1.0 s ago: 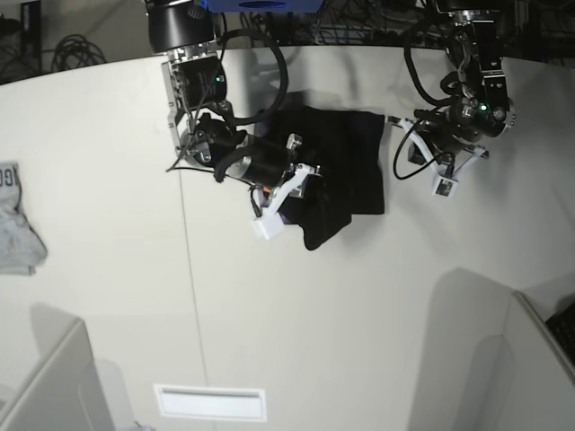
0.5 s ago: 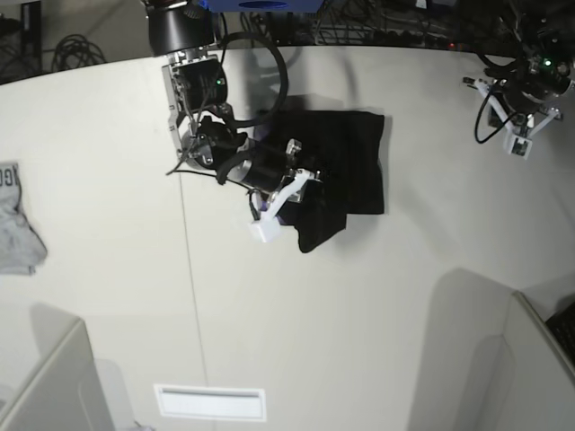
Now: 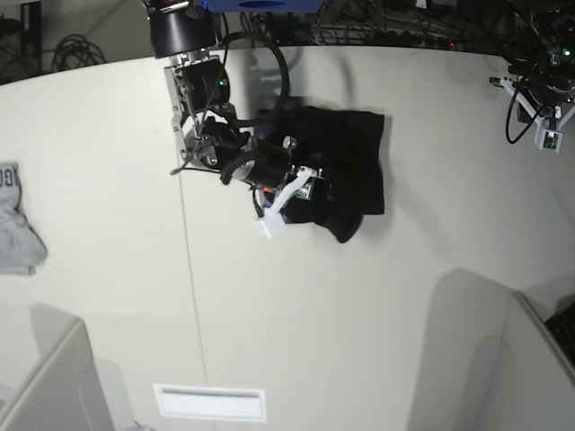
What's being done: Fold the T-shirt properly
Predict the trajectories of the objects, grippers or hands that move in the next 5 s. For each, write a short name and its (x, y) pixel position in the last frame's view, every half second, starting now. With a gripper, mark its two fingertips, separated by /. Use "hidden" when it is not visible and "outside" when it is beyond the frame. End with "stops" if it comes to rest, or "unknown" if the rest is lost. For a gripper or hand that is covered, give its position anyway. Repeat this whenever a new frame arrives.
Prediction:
black T-shirt with sun print: (322, 168) (325, 168) (325, 168) (326, 166) (328, 164) (328, 164) (328, 164) (318, 164) (302, 164) (295, 157) (295, 164)
robot's left gripper: (520, 119)/(519, 119) (522, 120)/(522, 120) (522, 120)/(522, 120) (522, 120)/(522, 120) (522, 120)/(522, 120) (467, 157)/(452, 156) (402, 167)/(373, 166) (366, 161)/(356, 160) (341, 172)/(335, 167) (338, 180)/(334, 172) (322, 198)/(321, 189)
robot's right gripper: (344, 202)/(330, 199) (379, 212)/(365, 216) (300, 174)/(300, 174) (348, 163)/(348, 163) (315, 194)/(315, 194) (273, 211)/(273, 211) (250, 199)/(250, 199) (209, 201)/(209, 201) (166, 189)/(166, 189) (132, 193)/(132, 193) (110, 187)/(110, 187)

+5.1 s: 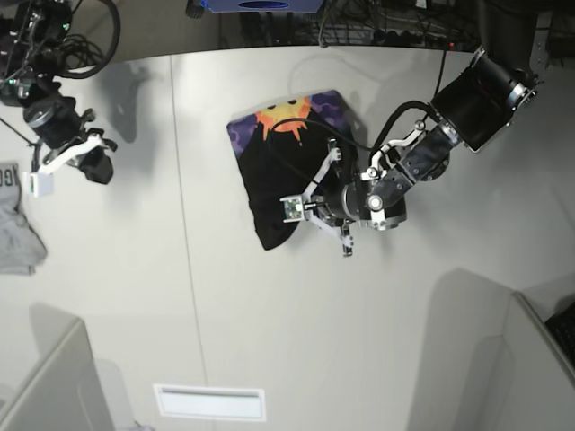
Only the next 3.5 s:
black T-shirt with sun print: (295, 165) (272, 154) (267, 151) (272, 155) (278, 172) (280, 180) stops
robot's left gripper: (316, 202)/(315, 194) (263, 186)/(263, 177) (271, 180)/(273, 172) (272, 187)/(274, 178) (272, 233)/(279, 188) (316, 276)/(316, 275) (442, 94)/(441, 94) outside
robot's right gripper: (102, 187)/(102, 187) (98, 183)/(98, 183) (98, 181)/(98, 181) (98, 182)/(98, 182) (98, 184)/(98, 184) (89, 173)/(89, 173) (83, 84)/(83, 84) outside

